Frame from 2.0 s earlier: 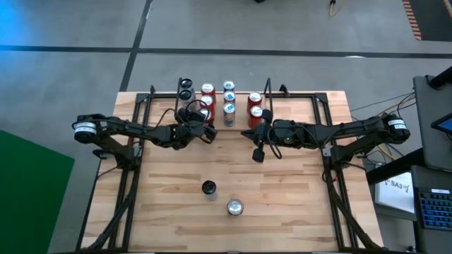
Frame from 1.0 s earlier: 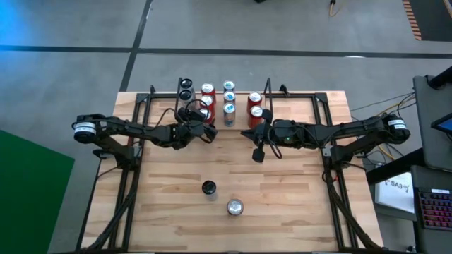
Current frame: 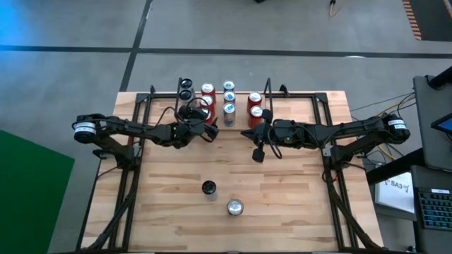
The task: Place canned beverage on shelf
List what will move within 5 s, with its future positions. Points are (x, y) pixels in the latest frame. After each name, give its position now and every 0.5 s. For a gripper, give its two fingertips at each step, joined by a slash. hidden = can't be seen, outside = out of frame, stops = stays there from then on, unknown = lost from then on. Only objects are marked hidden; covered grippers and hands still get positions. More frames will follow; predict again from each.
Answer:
robot's left gripper: (202, 107)/(216, 117) (201, 104)/(215, 117) (190, 115)/(199, 128) (194, 133)/(194, 134) (199, 130)/(199, 130) (201, 127)/(201, 127) (200, 126)/(200, 126) (198, 122)/(198, 122) (196, 119)/(196, 119) (197, 121)/(197, 121) (198, 126)/(198, 126)
robot's right gripper: (240, 133)/(241, 133) (240, 133)/(241, 133) (240, 132)/(240, 132) (238, 128)/(238, 128) (239, 124)/(239, 124) (239, 122)/(239, 122) stops

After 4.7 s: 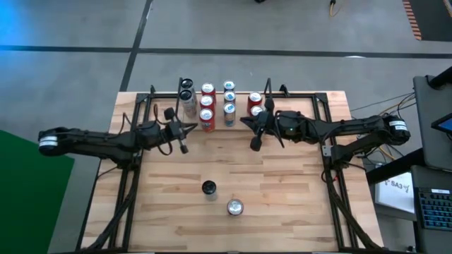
robot's left gripper: (198, 124)/(198, 124) (198, 128)/(198, 128) (200, 141)/(200, 141) (199, 154)/(199, 154) (199, 154)/(199, 154) (199, 154)/(199, 154) (199, 146)/(199, 146) stops
robot's right gripper: (240, 119)/(240, 119) (236, 124)/(236, 124) (236, 140)/(236, 140) (240, 153)/(240, 153) (254, 120)/(254, 120) (263, 97)/(263, 97) (261, 95)/(261, 95) (258, 98)/(258, 98) (255, 100)/(255, 100) stops

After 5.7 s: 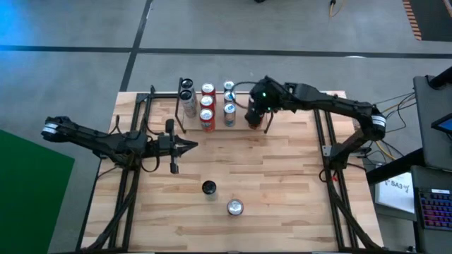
robot's left gripper: (198, 144)/(198, 144) (199, 149)/(199, 149) (197, 170)/(197, 170) (192, 192)/(192, 192) (195, 202)/(195, 202) (198, 197)/(197, 203) (202, 184)/(204, 203) (206, 182)/(210, 200) (208, 181)/(213, 193) (207, 182)/(210, 194) (204, 183)/(204, 196)
robot's right gripper: (251, 105)/(251, 105) (239, 139)/(239, 139) (234, 168)/(234, 168) (226, 185)/(226, 185) (225, 195)/(225, 195) (230, 204)/(230, 204) (231, 206)/(231, 206) (230, 204)/(230, 204) (230, 203)/(230, 203) (227, 201)/(227, 201) (219, 189)/(219, 189)

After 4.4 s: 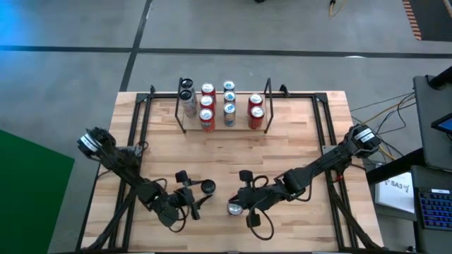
silver can with black lid: (209, 189) (206, 184) (204, 179) (201, 174) (200, 163) (199, 148) (193, 132) (189, 124) (188, 129) (186, 134) (185, 137)
robot's left gripper: (208, 182)/(211, 194) (205, 184)/(206, 197) (199, 174)/(201, 187) (201, 164)/(204, 176) (202, 155)/(207, 168) (191, 138)/(199, 154) (169, 117)/(179, 133) (161, 121)/(165, 140) (170, 129)/(175, 145) (175, 129)/(179, 145) (185, 129)/(189, 145)
robot's right gripper: (229, 201)/(229, 201) (220, 191)/(220, 191) (215, 185)/(216, 174) (209, 181)/(209, 160) (198, 166)/(200, 147) (195, 144)/(197, 132) (192, 118)/(195, 107) (183, 125)/(184, 114) (180, 134)/(180, 122) (181, 137)/(180, 124) (182, 139)/(181, 127)

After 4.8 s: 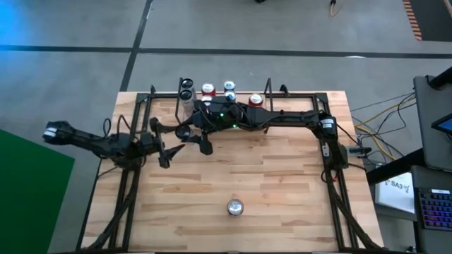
silver can with black lid: (185, 137) (185, 138) (185, 136) (184, 130) (184, 128) (184, 126) (185, 124) (186, 125) stops
robot's left gripper: (181, 128)/(185, 144) (188, 130)/(191, 143) (188, 130)/(191, 142) (181, 119)/(187, 128) (182, 115)/(189, 123) (182, 117)/(189, 125) (182, 117)/(189, 126) (184, 118)/(191, 127) stops
robot's right gripper: (182, 138)/(180, 126) (183, 140)/(181, 128) (183, 141)/(181, 126) (190, 138)/(189, 120) (203, 138)/(202, 121) (210, 142)/(209, 125) (214, 146)/(213, 129) (219, 146)/(217, 128) stops

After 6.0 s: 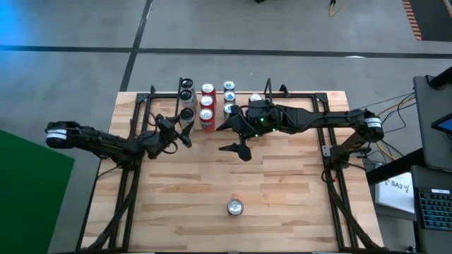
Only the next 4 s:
robot's left gripper: (185, 114)/(193, 121) (186, 114)/(195, 120) (186, 114)/(195, 120) (187, 114)/(196, 120) (187, 114)/(196, 121) (186, 113)/(197, 121) (188, 113)/(196, 119) (187, 108)/(196, 113) (186, 105)/(195, 110)

